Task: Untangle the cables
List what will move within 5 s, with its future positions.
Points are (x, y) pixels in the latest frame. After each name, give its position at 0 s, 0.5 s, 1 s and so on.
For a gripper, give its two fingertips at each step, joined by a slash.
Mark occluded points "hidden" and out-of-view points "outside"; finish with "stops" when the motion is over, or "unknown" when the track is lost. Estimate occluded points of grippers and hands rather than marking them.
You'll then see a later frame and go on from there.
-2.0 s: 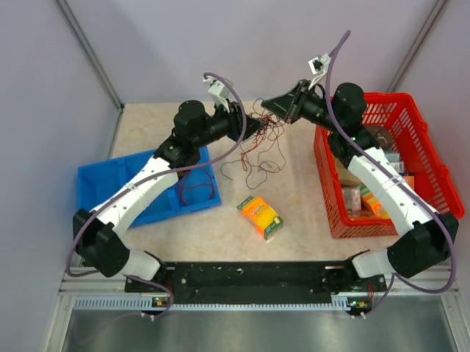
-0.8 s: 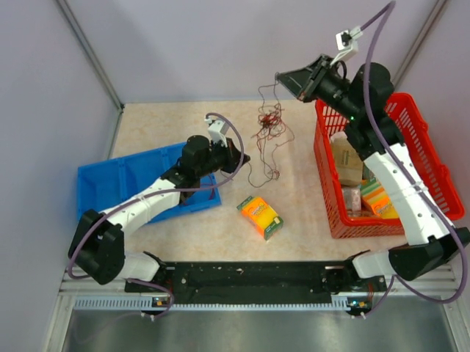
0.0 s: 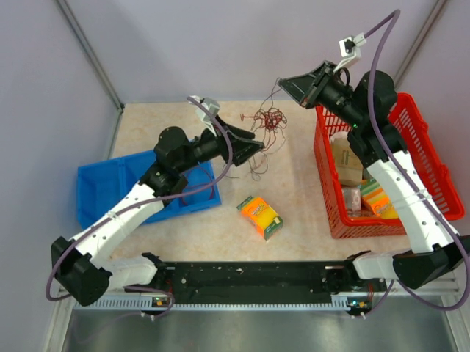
thick red cable: (269, 122) (276, 134) (277, 136) (278, 139) (276, 143) (272, 145) (266, 150) (260, 154) (256, 157) (258, 156) (248, 157)
thin red cable: (269, 131) (281, 147) (277, 145) (277, 149) (275, 151) (270, 152) (265, 156) (259, 160) (256, 162) (258, 163) (253, 161)
thin black cable: (264, 136) (264, 139) (264, 139) (264, 142) (263, 143) (261, 145) (256, 150) (252, 154) (248, 156) (248, 156) (249, 163)
robot's left gripper: (255, 136)/(263, 144) (267, 127)/(274, 133) (276, 133)/(282, 138) (279, 135)/(279, 135) (278, 136)/(278, 136) (278, 134)/(279, 135) (276, 133)/(276, 133) (254, 139)/(254, 139) (255, 142)/(255, 142) (253, 144)/(253, 144) (224, 147)/(224, 147)
robot's right gripper: (280, 80)/(280, 80) (278, 82)/(278, 82) (277, 82)/(277, 82) (277, 82)/(277, 82) (274, 87)/(274, 87) (271, 92)/(271, 92) (272, 91)/(272, 91) (272, 129)/(288, 130) (260, 144)/(271, 143) (265, 142)/(265, 142) (292, 153)/(293, 154)

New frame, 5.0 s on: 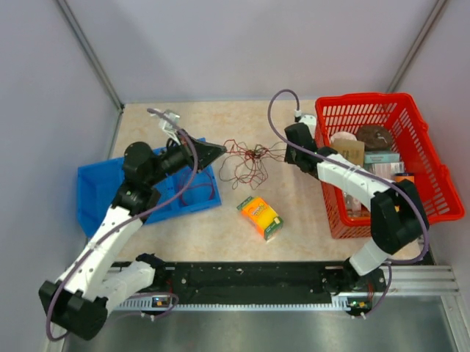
thick red cable: (248, 157) (212, 140) (215, 145) (226, 151) (230, 149) (230, 148) (228, 140) (220, 132) (213, 140) (214, 135) (213, 118)
thin red cable: (253, 161) (247, 158) (245, 170) (247, 178) (248, 178) (246, 178) (247, 173) (241, 175) (223, 191) (230, 190) (248, 184)
thin black cable: (249, 163) (244, 161) (241, 175) (238, 185) (236, 185) (236, 184) (238, 179) (236, 178) (223, 190) (228, 190) (238, 191)
robot's left gripper: (225, 147)/(225, 147) (184, 124)/(184, 124) (184, 95)/(184, 95) (217, 110)/(217, 110) (216, 108)/(216, 108) (216, 108)/(216, 108) (211, 104)/(211, 104) (192, 84)/(192, 84) (202, 84)/(202, 84) (204, 82)/(204, 82) (198, 73)/(198, 73)
robot's right gripper: (292, 154)/(292, 154) (292, 140)/(292, 140) (277, 150)/(290, 148) (242, 161)/(254, 155) (238, 162)/(247, 161) (233, 162)/(247, 159) (248, 168)/(248, 168) (274, 165)/(289, 166) (223, 154)/(237, 145) (214, 126)/(233, 119) (260, 163)/(280, 163)

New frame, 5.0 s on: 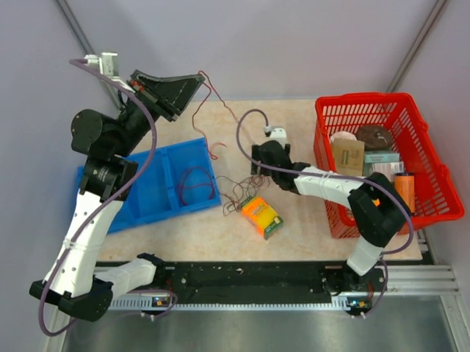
thick red cable: (216, 120) (175, 103) (169, 124) (180, 132) (188, 127) (140, 108) (36, 173) (123, 146) (185, 143) (169, 124) (179, 150)
thin red cable: (248, 187) (242, 143) (223, 161) (218, 171) (218, 173) (236, 158) (259, 147) stops
thin black cable: (237, 193) (249, 157) (227, 175) (216, 184) (218, 186) (250, 158) (273, 132) (270, 135) stops
robot's left gripper: (200, 75)/(200, 75) (150, 66)/(150, 66) (121, 70)/(121, 70) (156, 67)/(156, 67) (161, 55)/(161, 55) (84, 74)/(84, 74) outside (118, 79)/(118, 79) (169, 100)/(169, 100) (141, 78)/(141, 78) (166, 93)/(166, 93)
robot's right gripper: (255, 163)/(275, 162) (273, 147)/(293, 147) (273, 153)/(281, 152) (225, 169)/(234, 152) (211, 178)/(219, 167) (266, 143)/(266, 143) (286, 116)/(286, 116) (278, 125)/(278, 125) (277, 130)/(277, 130) stops

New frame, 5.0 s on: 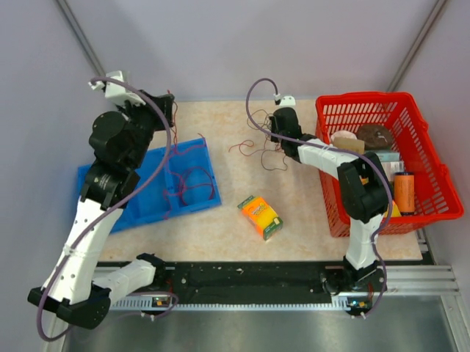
thick red cable: (180, 152) (167, 139) (170, 138) (190, 159) (191, 179) (197, 186) stops
thin red cable: (259, 147) (259, 147) (259, 147) (259, 147) (259, 147) (259, 147) (256, 149) (252, 151) stops
thin black cable: (268, 137) (268, 137) (268, 137) (268, 137) (268, 137) (264, 137) (261, 134) (258, 132) stops
robot's left gripper: (170, 95)/(170, 95) (155, 81)/(155, 81) (142, 70)/(142, 70) (180, 113)/(180, 113) (179, 153)/(179, 153) (188, 151)/(203, 146) (239, 144)/(245, 144) (251, 153)/(259, 156) (250, 156)/(258, 158) (242, 159)/(254, 161) (248, 160)/(255, 161)
robot's right gripper: (276, 130)/(276, 130) (276, 130)/(276, 130) (275, 130)/(275, 130) (275, 130)/(275, 130) (275, 131)/(275, 131) (270, 132)/(270, 132) (264, 124)/(264, 124) stops

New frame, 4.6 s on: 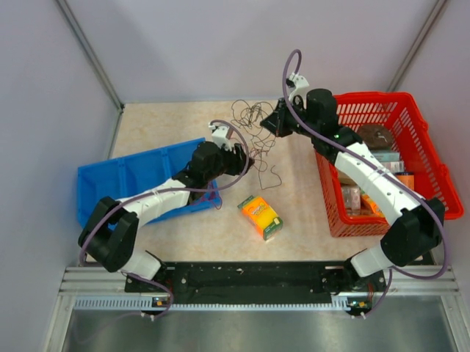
thin red cable: (250, 152) (250, 153) (248, 154) (200, 142) (144, 137) (111, 146) (114, 147) (114, 145) (160, 125) (232, 95) (235, 103)
thin black cable: (256, 131) (260, 129) (264, 126) (274, 129) (275, 132) (268, 144) (260, 154) (258, 155) (258, 153) (261, 152) (276, 157)
robot's left gripper: (243, 159)/(253, 161) (249, 160)/(256, 161) (241, 171)/(241, 171) (146, 141)/(146, 141) outside outside (79, 102)/(79, 102) (46, 108)/(46, 108) (47, 110)/(47, 110) (175, 145)/(175, 145) (170, 144)/(170, 144)
robot's right gripper: (262, 122)/(262, 122) (262, 122)/(262, 122) (275, 114)/(275, 114) (288, 114)/(288, 114) (288, 118)/(288, 118) (282, 120)/(286, 119) (250, 155)/(263, 143) (205, 190)/(207, 170) (201, 171)/(201, 171) (260, 63)/(260, 63) (277, 51)/(277, 51)

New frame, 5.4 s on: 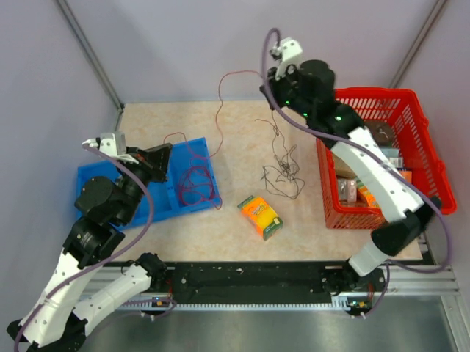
thin red cable: (227, 113) (229, 126) (227, 145) (225, 157) (222, 164) (222, 165) (223, 166) (226, 158) (167, 163) (183, 179) (164, 115)
thin black cable: (283, 168) (279, 174) (275, 180) (275, 181) (274, 181) (273, 181) (271, 181) (273, 181) (274, 175) stops
robot's left gripper: (172, 144)/(172, 144) (182, 140)/(182, 140) (171, 155)/(177, 152) (199, 154)/(216, 153) (249, 158)/(258, 162) (250, 154)/(250, 154) (245, 153)/(245, 153) (230, 148)/(230, 148) (156, 129)/(156, 129) (178, 128)/(178, 128) (160, 91)/(160, 91)
robot's right gripper: (262, 87)/(262, 87) (267, 152)/(267, 152) (250, 143)/(250, 143) (244, 143)/(244, 143) (240, 148)/(240, 148) (254, 152)/(269, 150) (265, 170)/(277, 165) (273, 147)/(273, 147) (281, 141)/(281, 141) stops

